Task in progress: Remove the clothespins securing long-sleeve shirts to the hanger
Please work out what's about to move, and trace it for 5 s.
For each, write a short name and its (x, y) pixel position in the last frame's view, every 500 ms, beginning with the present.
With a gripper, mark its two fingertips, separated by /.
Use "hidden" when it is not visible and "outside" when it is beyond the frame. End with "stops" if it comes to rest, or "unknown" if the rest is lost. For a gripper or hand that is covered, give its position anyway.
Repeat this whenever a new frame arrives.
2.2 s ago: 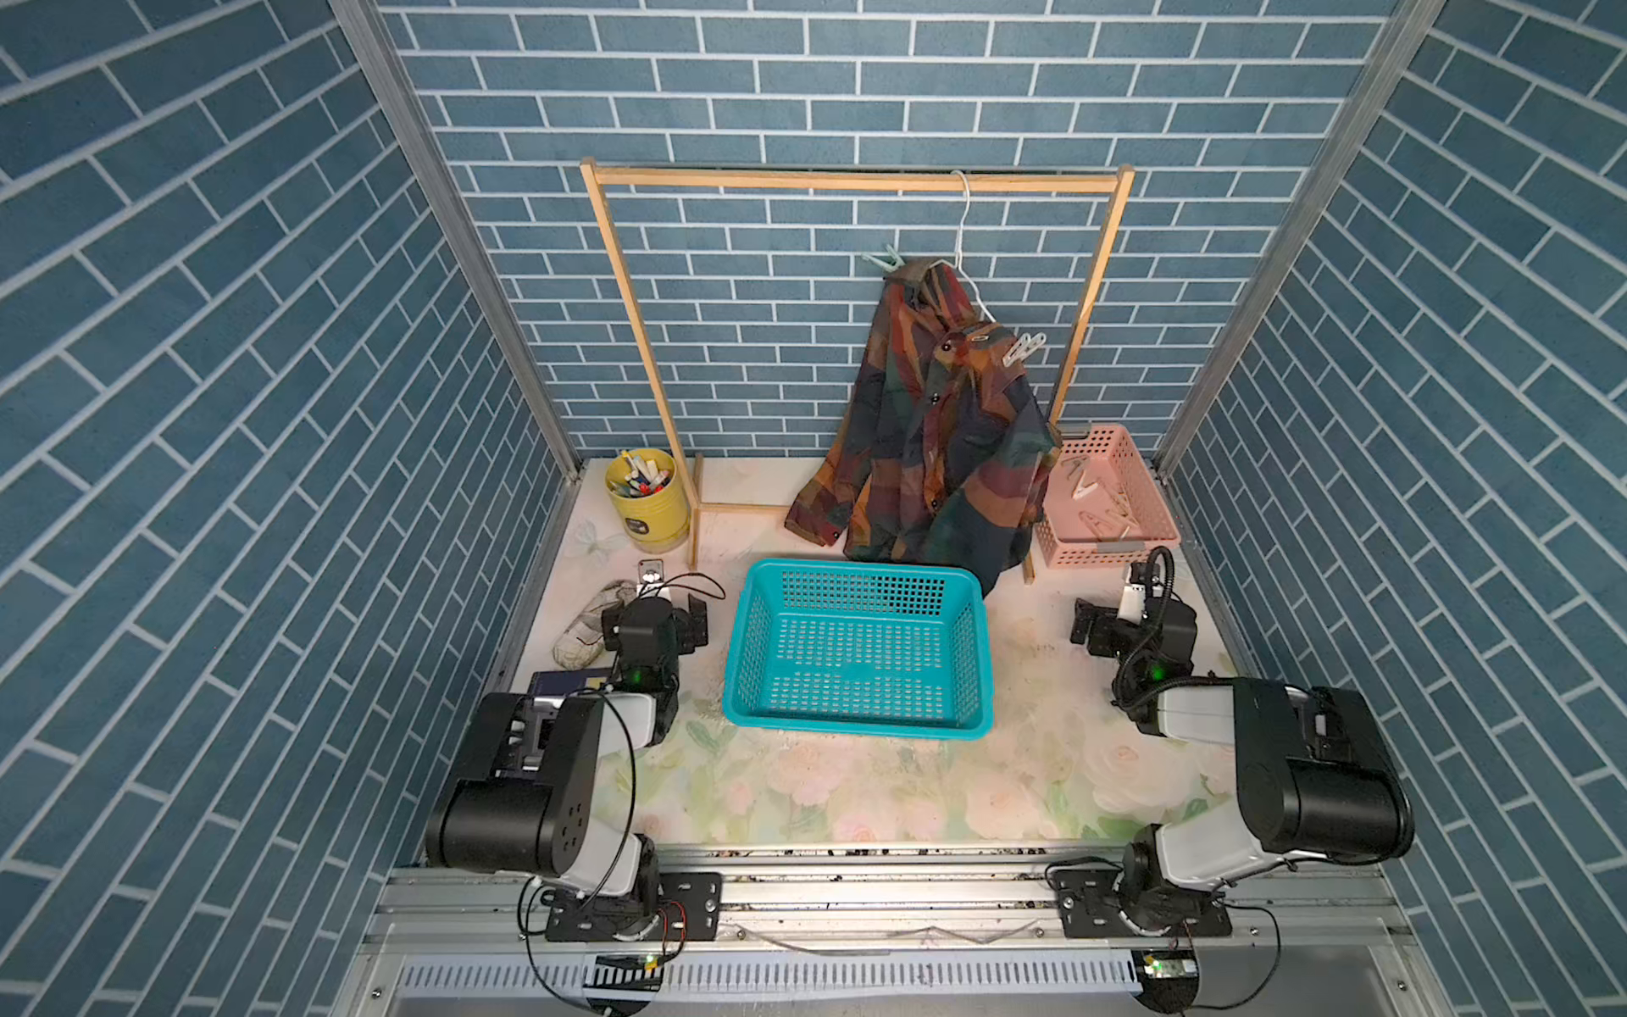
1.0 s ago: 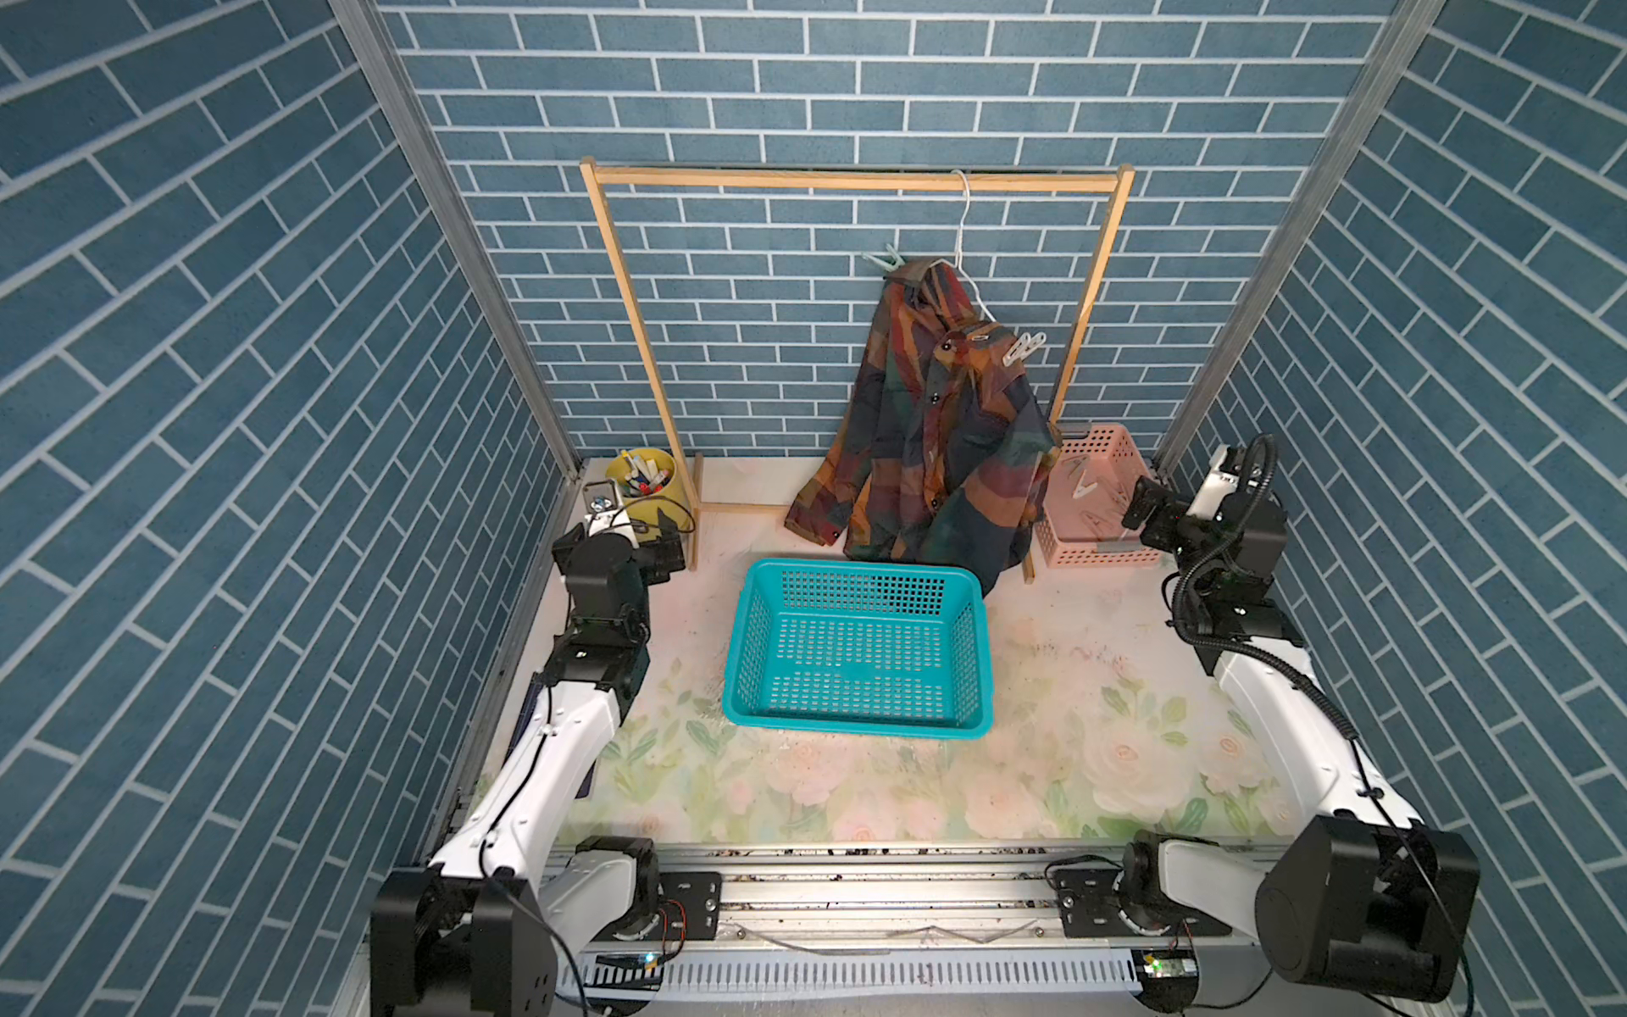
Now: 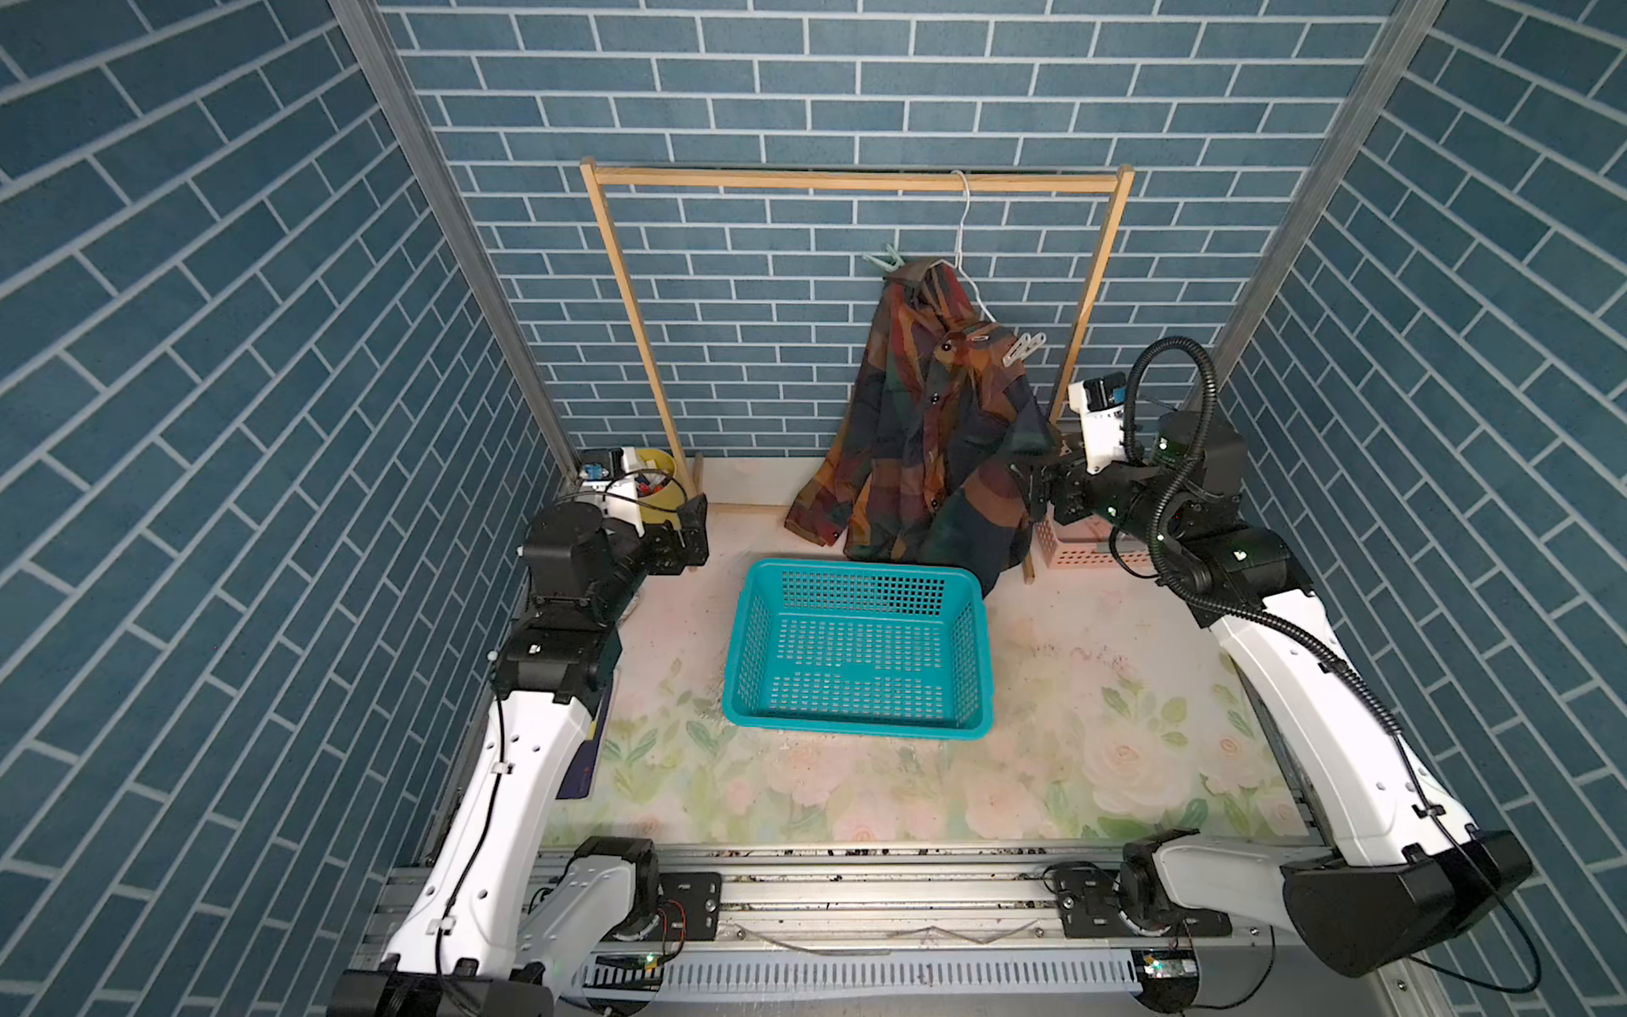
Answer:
plaid long-sleeve shirt: (930, 445) (930, 445) (930, 445) (924, 442) (920, 438) (918, 433) (918, 411) (912, 362) (888, 381) (880, 442) (873, 462)
white wire hanger: (958, 287) (958, 287) (956, 287) (948, 286) (940, 282) (932, 274) (928, 243) (938, 180) (910, 147) (874, 178) (832, 200)
white clothespin: (1025, 348) (1025, 348) (1022, 348) (1014, 348) (1012, 344) (1018, 333) (1036, 309) (1105, 271) (1129, 244) (1085, 266) (1022, 270)
mint green clothespin: (887, 262) (887, 262) (887, 262) (876, 254) (864, 251) (849, 256) (830, 224) (774, 140) (673, 105) (642, 147) (630, 187)
robot's left gripper: (631, 499)/(703, 499) (638, 491)/(709, 491) (640, 490)/(711, 491) (640, 493)/(710, 494) (639, 495)/(710, 497) (644, 495)/(713, 498) (644, 495)/(714, 497) (626, 483)/(696, 473) (666, 446)/(726, 437) (756, 446)/(807, 452) (771, 469)/(824, 478)
robot's right gripper: (1009, 459)/(1066, 440) (996, 405)/(1052, 386) (985, 383)/(1021, 368) (977, 376)/(1006, 363) (984, 367)/(986, 367) (991, 358)/(993, 357) (1010, 329)/(1012, 327) (1055, 297)/(1057, 294) (1067, 285)/(1069, 283) (1027, 301)/(1029, 299) (972, 297)/(974, 295)

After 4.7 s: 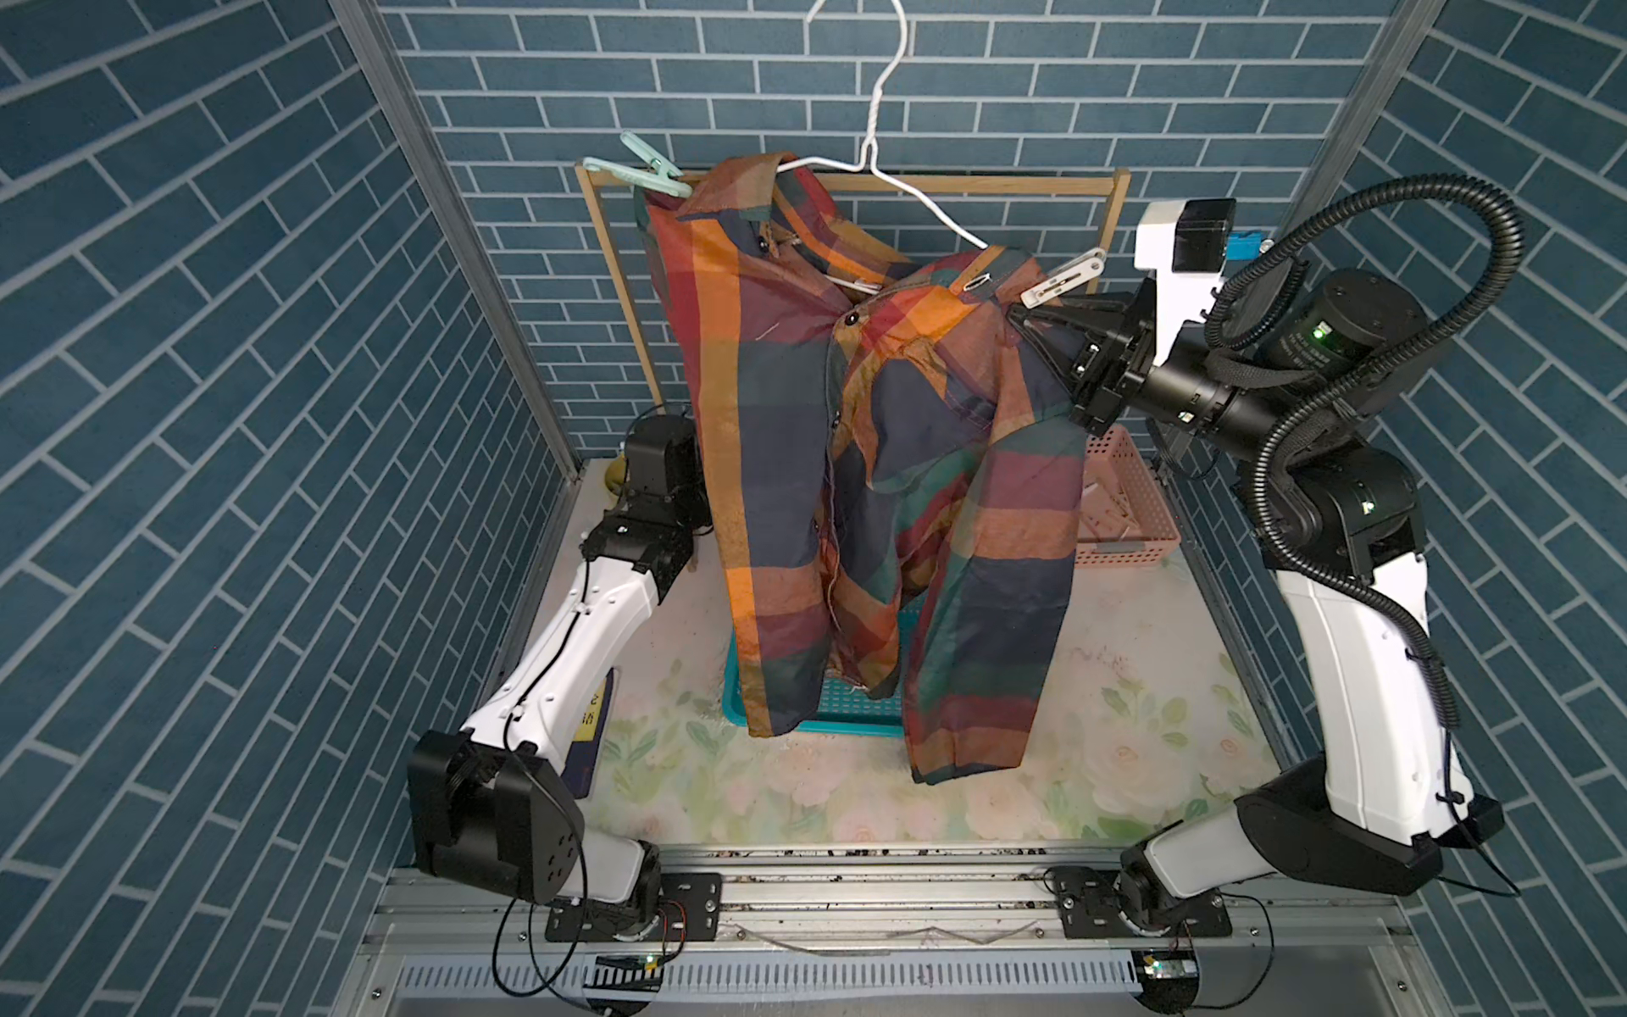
plaid long-sleeve shirt: (880, 468) (869, 459) (865, 481) (867, 523) (869, 566) (874, 601) (876, 620) stops
white wire hanger: (859, 196) (814, 203) (800, 255) (806, 337) (812, 418) (821, 473) (828, 501) (832, 501) (833, 502) (826, 508) (817, 520)
white clothespin: (1063, 280) (995, 263) (963, 299) (954, 370) (945, 441) (948, 483) (952, 504) (954, 505) (954, 503) (944, 502) (930, 501)
mint green clothespin: (638, 170) (625, 198) (635, 261) (659, 348) (684, 435) hidden hidden (710, 572) (705, 580) (709, 582) hidden
robot's left gripper: (758, 450)/(811, 458) (775, 504)/(826, 512) (769, 541)/(821, 546) (728, 565)/(787, 568) (676, 548)/(749, 562) (711, 508)/(775, 545) (757, 503)/(797, 534) (774, 508)/(787, 518) (784, 519)/(787, 521) (795, 523)/(797, 526) (773, 525)/(777, 528)
robot's right gripper: (1010, 307)/(1011, 305) (944, 300)/(945, 298) (914, 294)/(916, 292) (901, 431)/(902, 429) (919, 472)/(920, 471) (933, 520)/(934, 518) (934, 533)/(935, 531) (935, 534)/(936, 532) (937, 530)/(938, 528) (931, 531)/(932, 530) (925, 547)/(940, 514)

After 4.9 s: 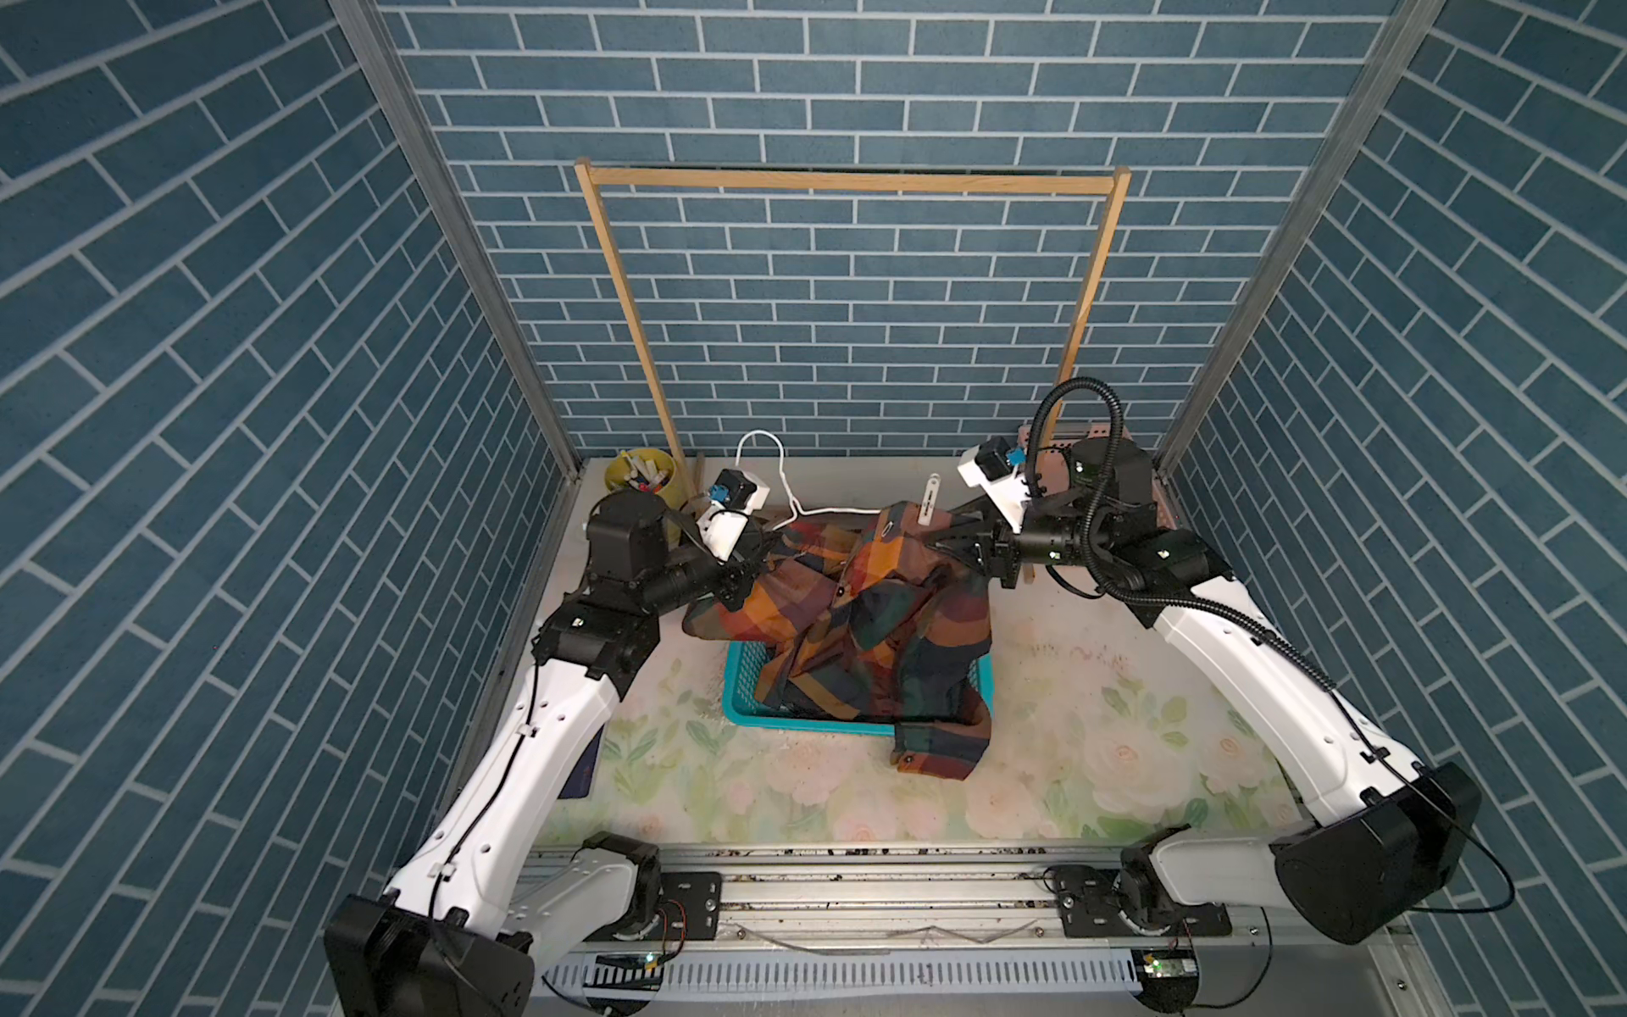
white wire hanger: (813, 519) (829, 526) (843, 533) (848, 542) stops
white clothespin: (928, 498) (941, 514) (952, 529) (957, 546) (958, 553) (957, 557) (956, 559) (956, 559) (956, 559) (960, 551) (995, 517)
robot's left gripper: (776, 531)/(779, 534) (799, 534)/(802, 538) (797, 520)/(800, 524) (806, 530)/(808, 534) stops
robot's right gripper: (927, 539)/(933, 524) (941, 551)/(962, 510) (965, 581)/(983, 533) (964, 577)/(980, 530) (960, 565)/(974, 523) (963, 560)/(973, 519) (960, 562)/(967, 524) (957, 557)/(963, 531) (958, 550)/(960, 544) (960, 547)/(961, 542) (987, 505)/(989, 500)

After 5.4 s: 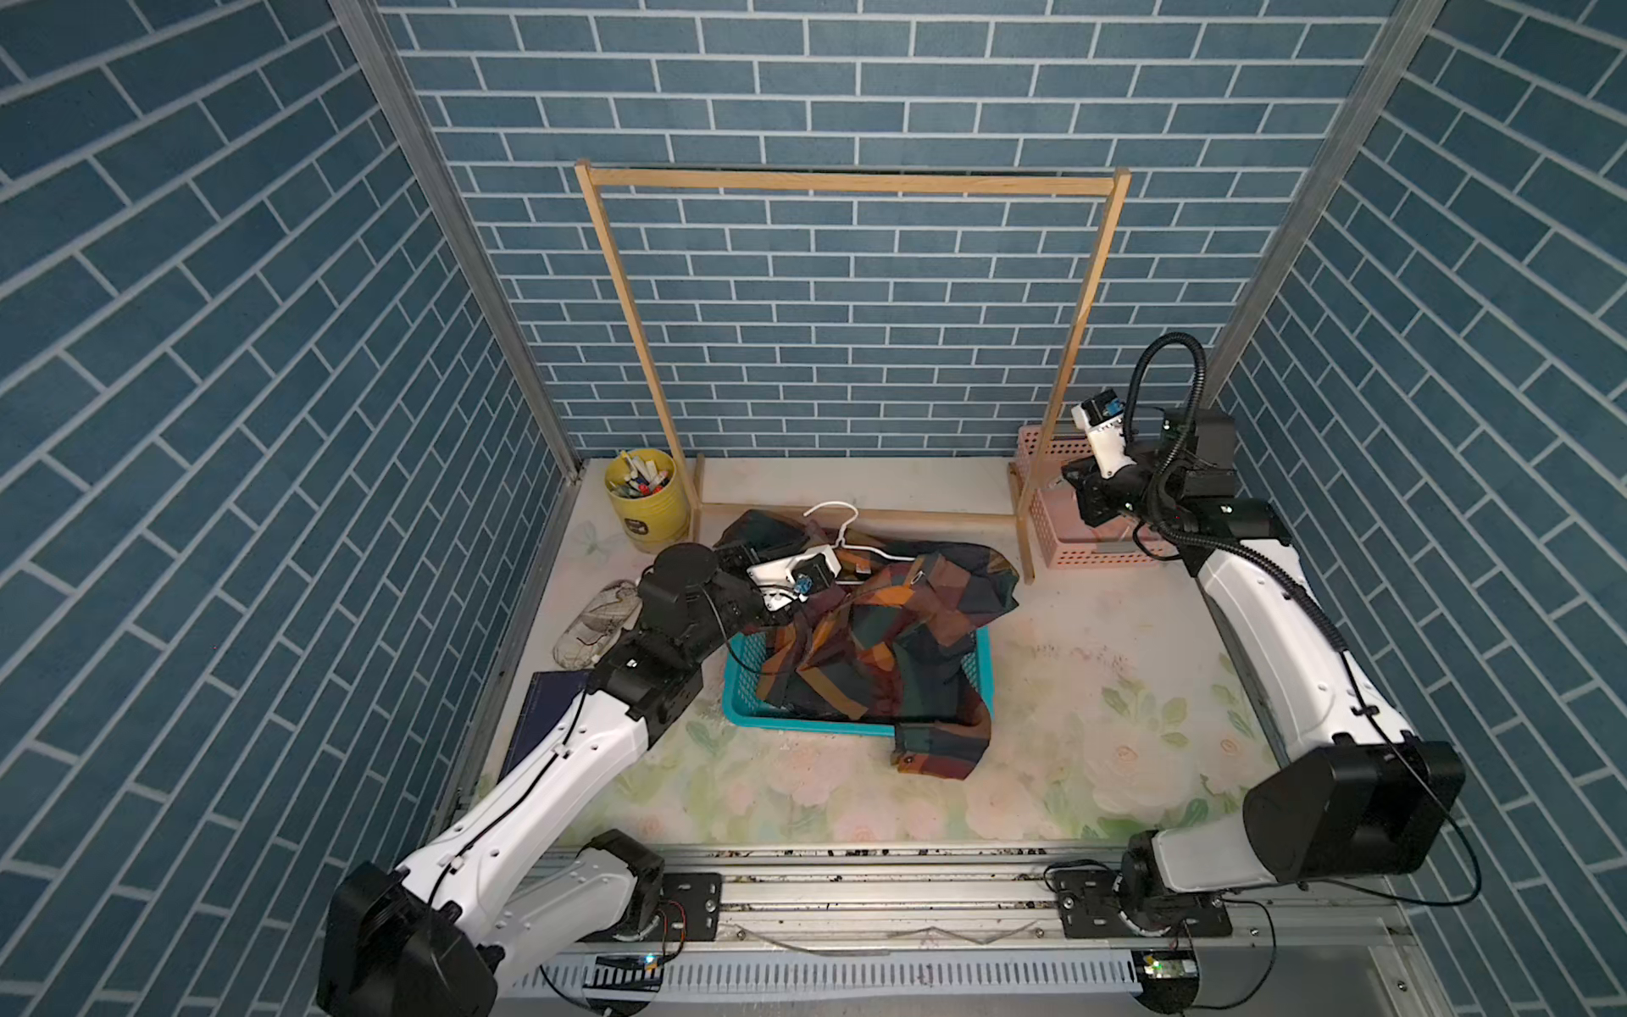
white wire hanger: (852, 552) (852, 552) (854, 552) (854, 552) (857, 549) (858, 550) (859, 551) (859, 552) (857, 546) (861, 544) (890, 538)
robot's left gripper: (808, 540)/(810, 544) (809, 541)/(811, 545) (810, 540)/(812, 544) (811, 540)/(813, 545) (813, 537)/(815, 542) (817, 538)/(819, 542) (818, 534)/(820, 538) (820, 537)/(822, 541) (813, 530)/(817, 541) (791, 504)/(808, 538) (711, 521)/(738, 557)
robot's right gripper: (1066, 470)/(1070, 468) (1098, 488)/(1103, 488) (1084, 484)/(1088, 484) (1071, 503)/(1080, 503) (1079, 476)/(1110, 479) (1014, 495)/(1040, 477) (944, 576)/(953, 546) (911, 588)/(917, 564) (904, 583)/(905, 580) (917, 582)/(918, 579) (951, 577)/(952, 575)

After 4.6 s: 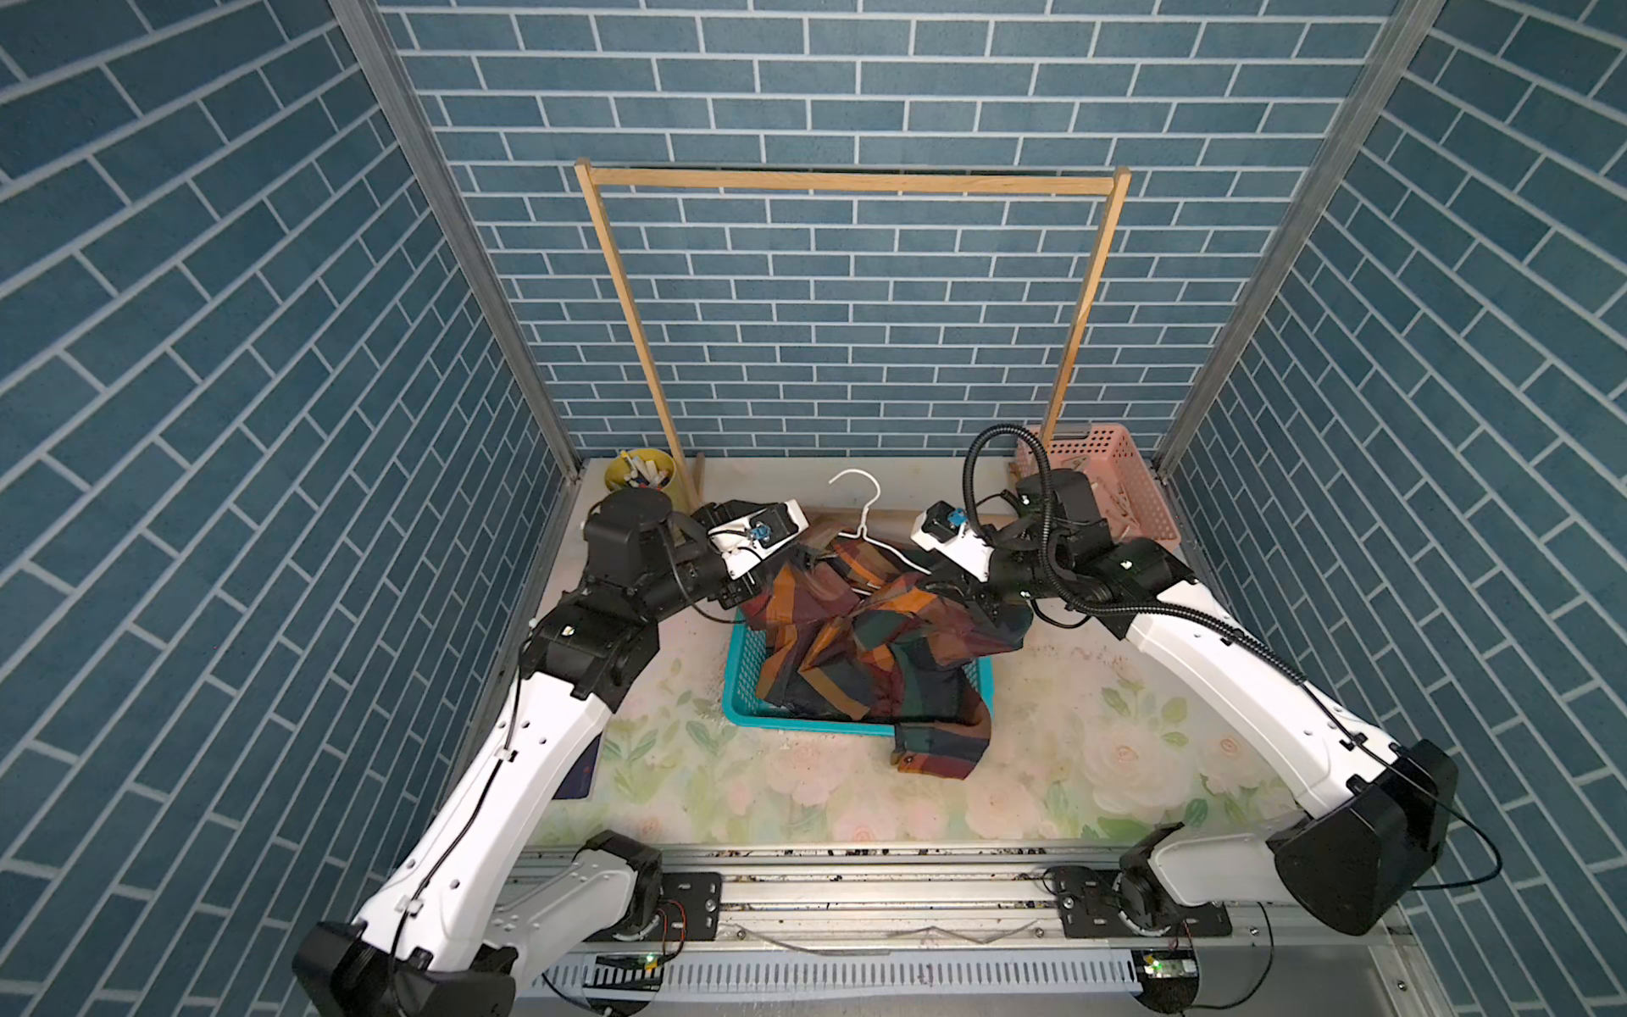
white wire hanger: (862, 544) (897, 536) (895, 551) (892, 564) (889, 574) (885, 584) stops
mint green clothespin: hidden (775, 514) (770, 538) (764, 558) (758, 564) (751, 570) (751, 570) (751, 570) (743, 572) stops
robot's left gripper: (776, 506)/(795, 541) (714, 526)/(741, 564) (732, 541)/(751, 578) (734, 540)/(752, 577) (737, 544)/(754, 582) (739, 543)/(755, 581) (737, 544)/(753, 582) (731, 543)/(749, 581) (738, 546)/(754, 584) stops
robot's right gripper: (920, 583)/(920, 580) (952, 578)/(953, 575) (953, 594)/(954, 591) (948, 608)/(948, 605) (947, 616)/(947, 613) (943, 623)/(943, 620) (942, 624)/(942, 621) (944, 622)/(944, 619) (934, 624)/(934, 620) stops

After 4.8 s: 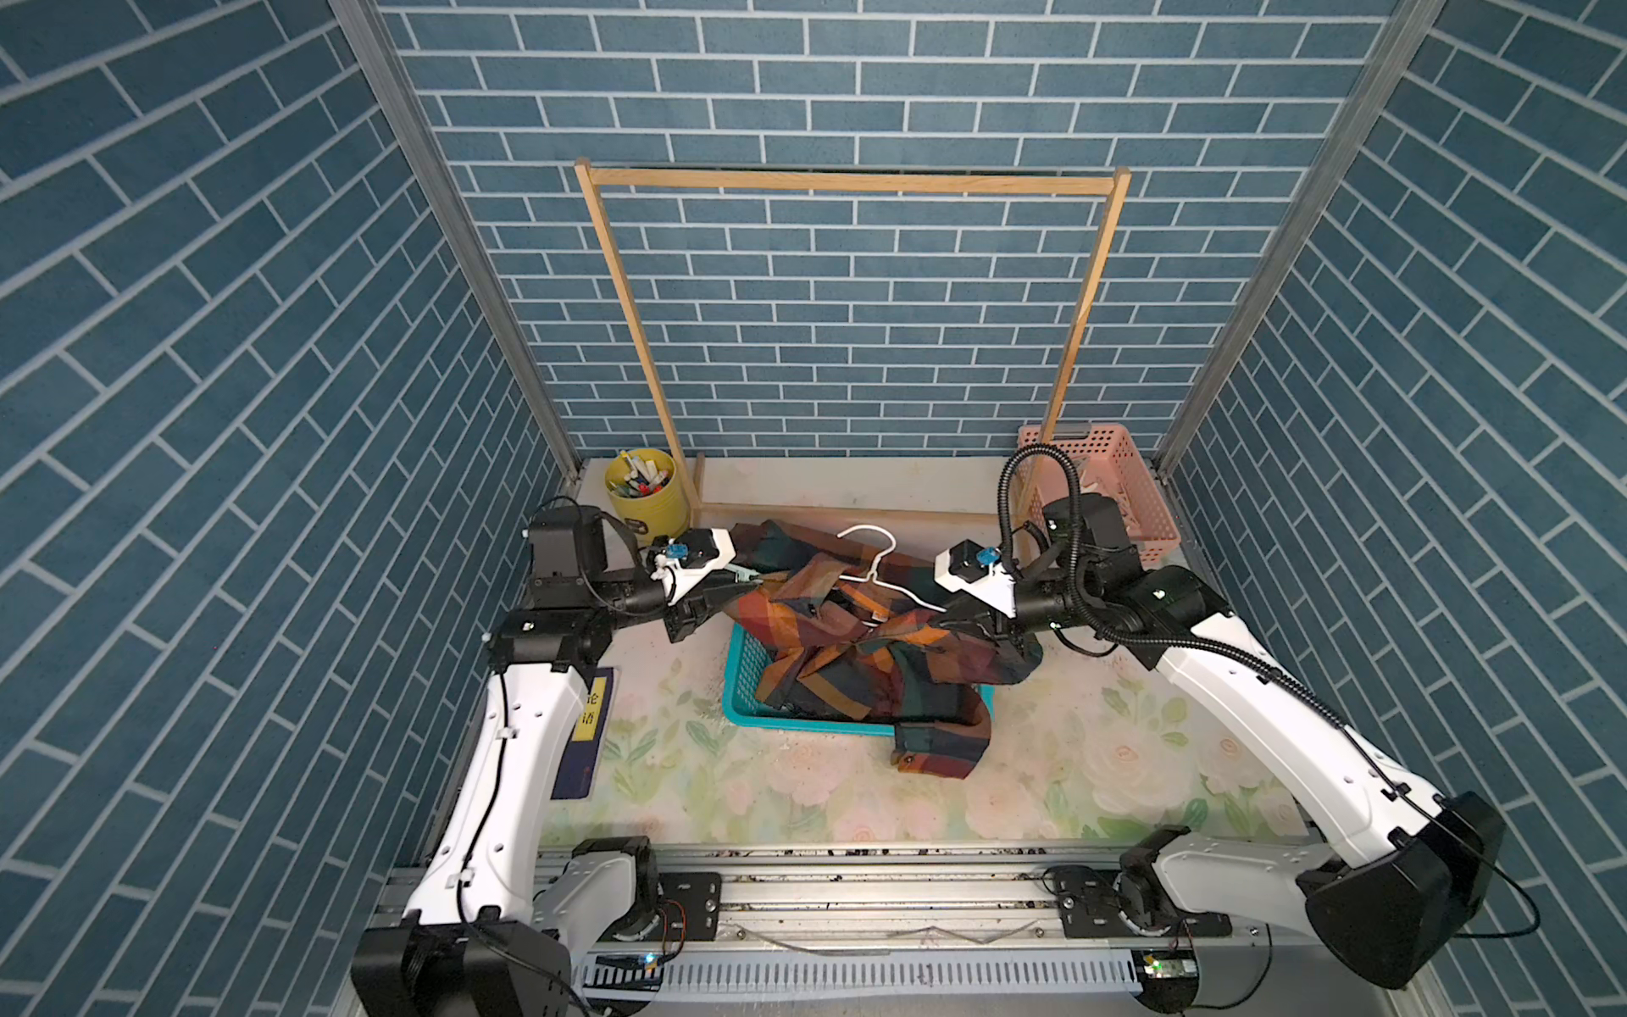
white wire hanger: (872, 587) (875, 583) (877, 578) (880, 575) (880, 574) (881, 568) (887, 556) (887, 564) (882, 578) stops
mint green clothespin: (732, 575) (736, 569) (739, 564) (742, 559) (739, 556) (737, 551) (734, 539) (735, 530) (759, 523) (785, 535) (799, 539)
robot's left gripper: (744, 557)/(754, 584) (743, 555)/(755, 584) (742, 550)/(755, 582) (741, 542)/(752, 569) (745, 551)/(752, 569) (741, 541)/(747, 559) (738, 532)/(745, 550) (735, 519)/(743, 536) (768, 519)/(776, 536) (788, 527)/(795, 544) (813, 533)/(819, 549)
robot's right gripper: (929, 622)/(929, 619) (933, 615)/(933, 612) (934, 616)/(934, 613) (931, 619)/(931, 616) (929, 619)/(929, 616) (928, 611)/(928, 609) (930, 602)/(931, 600) (935, 612)/(936, 609) (930, 621)/(931, 619) (941, 616)/(960, 588) (908, 609)/(926, 563)

